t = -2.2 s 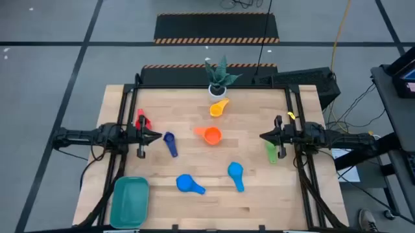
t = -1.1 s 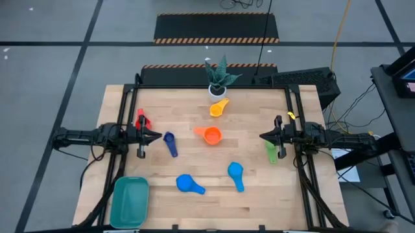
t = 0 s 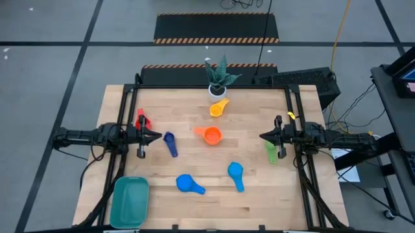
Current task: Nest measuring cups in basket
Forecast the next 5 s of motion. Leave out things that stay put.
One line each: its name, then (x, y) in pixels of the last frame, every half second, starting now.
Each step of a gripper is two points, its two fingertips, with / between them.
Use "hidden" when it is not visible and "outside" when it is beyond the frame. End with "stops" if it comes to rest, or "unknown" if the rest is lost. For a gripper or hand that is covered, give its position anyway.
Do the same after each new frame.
robot's left gripper: (162, 135)/(162, 136) (162, 135)/(162, 136) (162, 135)/(162, 136) (162, 135)/(162, 136) (162, 135)/(162, 136) (162, 135)/(162, 136) (162, 135)/(162, 136) (161, 137)/(161, 138) (173, 144)/(173, 145) (191, 166)/(191, 167) (200, 186)/(200, 188)
robot's right gripper: (259, 137)/(259, 137) (259, 137)/(259, 137) (259, 137)/(259, 137) (259, 137)/(259, 137) (259, 137)/(259, 137) (259, 137)/(259, 137) (259, 137)/(259, 137) (259, 137)/(259, 137) (260, 136)/(260, 136) (258, 140)/(258, 140) (251, 150)/(251, 150)

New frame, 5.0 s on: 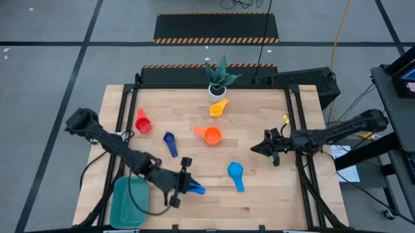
blue measuring cup: (189, 184) (189, 184) (189, 184) hidden hidden hidden hidden (187, 179) (190, 178) stops
robot's left gripper: (200, 186)/(200, 188) (204, 197)/(202, 204) (204, 191)/(201, 200) (207, 184)/(202, 196) (205, 184)/(201, 194) (204, 187)/(202, 192) (203, 186)/(201, 192) (203, 185)/(201, 191) (206, 184)/(204, 190) stops
robot's right gripper: (251, 150)/(251, 150) (234, 166)/(234, 166) (234, 166)/(234, 166) (242, 165)/(242, 165) (242, 166)/(242, 166) (240, 164)/(240, 164) (231, 179)/(231, 179) (218, 194)/(217, 191) (210, 194)/(207, 189) (205, 188)/(203, 184) (203, 186)/(203, 186)

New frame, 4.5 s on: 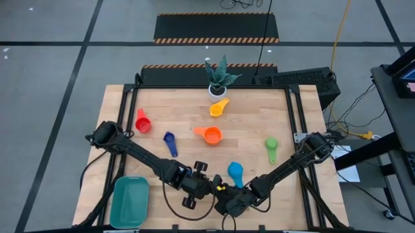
blue measuring cup: (193, 177) (192, 176) (192, 175) (195, 170) (209, 151) (224, 137) (222, 140) (216, 150) (210, 160) (206, 165) (205, 156)
robot's left gripper: (207, 185)/(205, 191) (207, 184)/(205, 190) (208, 179)/(206, 189) (202, 170)/(200, 184) (191, 161)/(193, 173) (209, 165)/(210, 177) (219, 164)/(220, 177) (225, 163)/(225, 177) (225, 169)/(224, 184) (223, 180)/(223, 182) (224, 174)/(224, 174)
robot's right gripper: (205, 188)/(203, 184) (203, 186)/(203, 186) (203, 186)/(203, 186) (207, 184)/(207, 184) (224, 162)/(224, 162) (239, 152)/(239, 152) (244, 160)/(244, 160) (240, 177)/(240, 177) (234, 181)/(234, 181) (231, 180)/(231, 180) (231, 166)/(233, 160)

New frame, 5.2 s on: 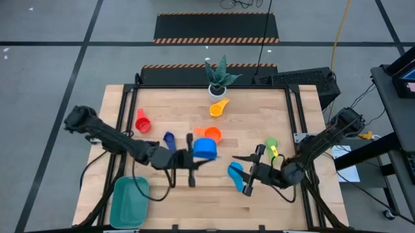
blue measuring cup: (205, 150) (207, 157) (209, 162) (209, 162) (209, 162) (216, 159) (228, 154) (231, 135) (230, 122) (228, 119) (227, 118)
robot's left gripper: (215, 158)/(215, 158) (207, 166)/(207, 166) (206, 173)/(206, 173) (205, 176)/(205, 176) (206, 169)/(206, 173) (201, 161)/(201, 170) (204, 170)/(203, 181) (204, 148)/(204, 160) (209, 129)/(208, 136) (214, 127)/(212, 131) (214, 128)/(210, 132)
robot's right gripper: (230, 165)/(233, 156) (217, 167)/(222, 156) (208, 167)/(210, 155) (207, 167)/(207, 162) (208, 165)/(208, 165) (220, 160)/(220, 160) (236, 149)/(236, 149) (242, 127)/(242, 127) (243, 113)/(243, 113) (239, 112)/(239, 112) (240, 109)/(240, 109)

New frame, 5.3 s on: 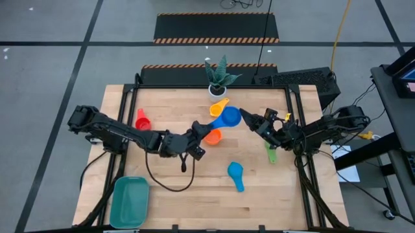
blue measuring cup: (228, 118) (227, 117) (226, 118) (218, 128) (212, 133) (210, 131) (210, 127) (209, 127) (213, 127) stops
robot's left gripper: (214, 125)/(211, 130) (214, 126)/(212, 128) (213, 127)/(213, 127) (210, 126)/(210, 127) (202, 131)/(202, 131) (202, 127)/(202, 127) (200, 122)/(200, 123) (198, 126)/(198, 126) (204, 126)/(204, 126) (205, 128)/(205, 129) (204, 125)/(203, 130)
robot's right gripper: (240, 109)/(240, 109) (239, 110)/(239, 110) (237, 112)/(236, 112) (239, 116)/(239, 116) (244, 121)/(244, 120) (244, 122)/(244, 121) (244, 123)/(244, 121) (243, 126)/(243, 123) stops

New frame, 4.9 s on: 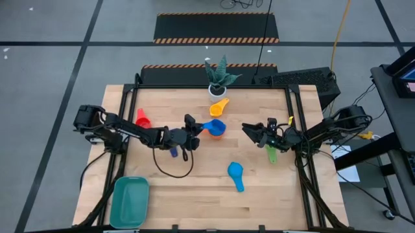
robot's left gripper: (204, 125)/(203, 129) (201, 123)/(200, 131) (197, 124)/(198, 134) (198, 122)/(201, 134) (199, 121)/(202, 135) (203, 126)/(204, 138) (203, 130)/(204, 137) (203, 134)/(203, 139) (197, 128)/(199, 137) (173, 125)/(177, 133) (151, 126)/(157, 133)
robot's right gripper: (242, 128)/(242, 125) (242, 131)/(241, 127) (242, 133)/(241, 128) (241, 134)/(241, 129) (241, 134)/(241, 129) (241, 135)/(240, 130) (241, 136)/(240, 130) (241, 136)/(240, 130) (241, 137)/(240, 130) (240, 137)/(240, 131) (240, 133)/(240, 127)

